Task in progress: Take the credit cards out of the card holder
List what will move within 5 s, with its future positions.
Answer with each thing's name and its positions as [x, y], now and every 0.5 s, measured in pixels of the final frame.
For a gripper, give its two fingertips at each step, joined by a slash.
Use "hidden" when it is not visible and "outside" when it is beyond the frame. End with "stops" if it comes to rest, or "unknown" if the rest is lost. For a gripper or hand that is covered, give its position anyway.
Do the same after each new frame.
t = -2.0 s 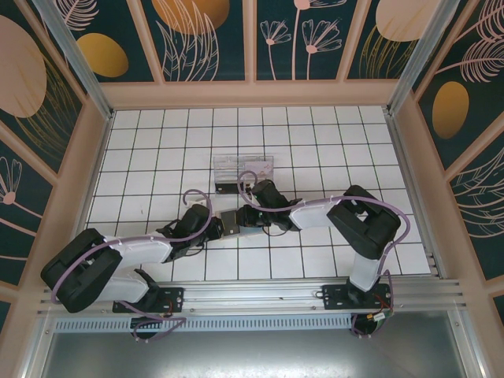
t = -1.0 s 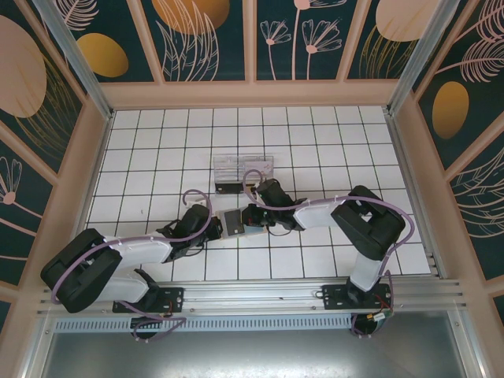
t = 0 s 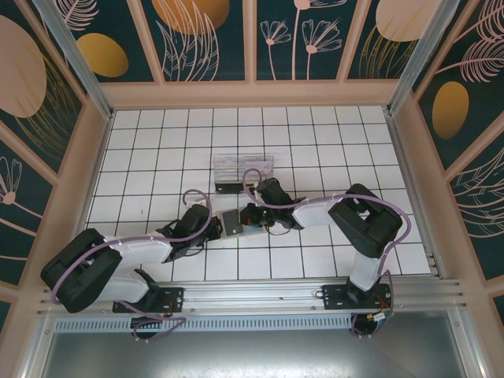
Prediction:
black credit card: [232, 222] [243, 209] [254, 196] hidden hidden hidden hidden hidden hidden [229, 185] [229, 185]
robot's left gripper: [219, 225]/[220, 225] [219, 225]/[220, 225] [211, 221]/[224, 219] [190, 219]/[209, 213] [180, 218]/[196, 211] [179, 218]/[195, 210] [179, 218]/[195, 210] [179, 218]/[196, 210] [179, 218]/[196, 210] [179, 218]/[196, 211] [184, 229]/[203, 221]
robot's right gripper: [240, 219]/[241, 219] [256, 215]/[257, 215] [266, 197]/[266, 197] [245, 191]/[246, 190] [226, 184]/[226, 183] [228, 190]/[228, 189] [229, 190]/[229, 189] [229, 191]/[230, 183] [233, 186]/[235, 175] [234, 181]/[238, 169] [243, 184]/[252, 174]

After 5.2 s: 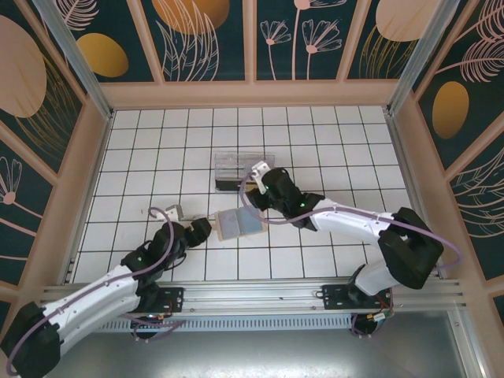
robot's left gripper: [191, 227]/[207, 221] [210, 223]/[219, 220] [218, 224]/[225, 221] [220, 225]/[226, 223] [224, 224]/[234, 221] [228, 223]/[241, 219] [233, 220]/[247, 216] [246, 217]/[258, 214] [238, 211]/[246, 210] [217, 221]/[218, 221] [220, 224]/[221, 224]
robot's right gripper: [250, 190]/[261, 182] [260, 211]/[268, 208] [259, 217]/[267, 215] [259, 219]/[266, 217] [258, 219]/[266, 217] [258, 218]/[266, 217] [258, 218]/[266, 216] [265, 215]/[273, 214] [267, 213]/[275, 212] [252, 208]/[259, 207] [239, 215]/[243, 214]

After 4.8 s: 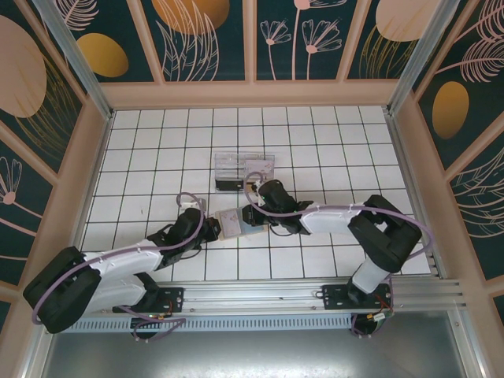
white patterned credit card: [231, 223] [230, 223] [229, 223] [229, 223] [236, 221] [235, 221] [243, 219] [255, 211] [255, 186] hidden hidden
robot's left gripper: [218, 224]/[219, 224] [221, 226]/[222, 226] [219, 230]/[220, 230] [220, 230]/[220, 230] [220, 228]/[221, 228] [220, 228]/[221, 228] [220, 228]/[221, 227] [218, 228]/[219, 228] [201, 217]/[222, 212] [187, 218]/[204, 213] [185, 217]/[201, 213]
robot's right gripper: [244, 214]/[248, 213] [236, 217]/[240, 217] [236, 220]/[240, 220] [237, 220]/[237, 220] [245, 218]/[245, 218] [240, 219]/[244, 219] [248, 217]/[249, 217] [263, 209]/[264, 209] [259, 187]/[260, 187] [258, 178]/[258, 178] [258, 171]/[258, 170]

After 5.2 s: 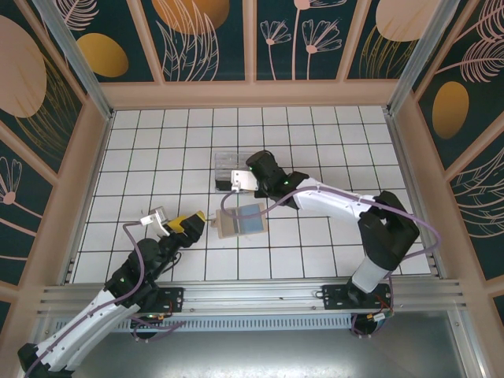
robot's left gripper: [185, 217]/[201, 213] [185, 217]/[201, 213] [185, 217]/[201, 213] [185, 217]/[201, 213] [186, 218]/[203, 214] [194, 233]/[210, 228] [212, 228]/[219, 226] [220, 229]/[227, 227] stops
robot's right gripper: [258, 174]/[258, 173] [258, 168]/[258, 168] [258, 170]/[258, 170] [257, 161]/[258, 154] [257, 158]/[260, 150] [263, 168]/[271, 162] [268, 208]/[275, 207] [262, 217]/[266, 217] [261, 221]/[264, 220] stops

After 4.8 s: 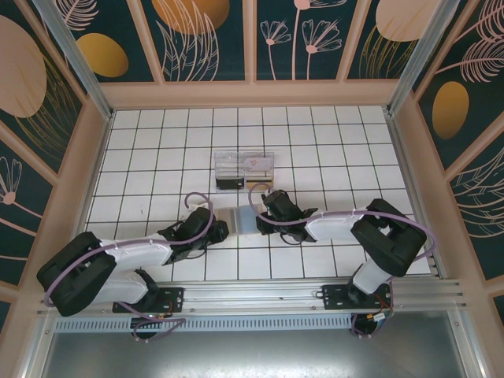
robot's left gripper: [219, 230]/[226, 228] [223, 227]/[237, 224] [229, 225]/[242, 222] [243, 217]/[256, 214] [240, 215]/[251, 213] [219, 221]/[230, 218] [221, 223]/[232, 220] [225, 223]/[237, 220] [225, 223]/[236, 221] [219, 222]/[229, 220] [220, 222]/[227, 221]
robot's right gripper: [259, 221]/[262, 220] [259, 221]/[262, 220] [258, 221]/[262, 220] [260, 218]/[264, 218] [263, 214]/[267, 214] [256, 217]/[260, 217] [257, 219]/[261, 218] [255, 218]/[260, 218] [255, 218]/[259, 217] [242, 205]/[248, 204] [252, 202]/[257, 202]

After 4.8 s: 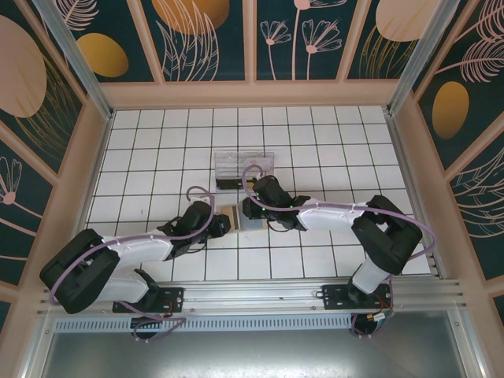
gold credit card with black stripe: [229, 218] [229, 218] [230, 218] [230, 218] [231, 218] [232, 217] [234, 217] [234, 217] stops
robot's right gripper: [245, 206]/[251, 205] [243, 199]/[248, 199] [235, 211]/[239, 211] [237, 215]/[241, 215] [238, 215]/[241, 216] [241, 216]/[245, 216] [242, 216]/[245, 217] [240, 216]/[243, 217] [248, 216]/[248, 216] [261, 212]/[262, 212] [246, 214]/[250, 215]

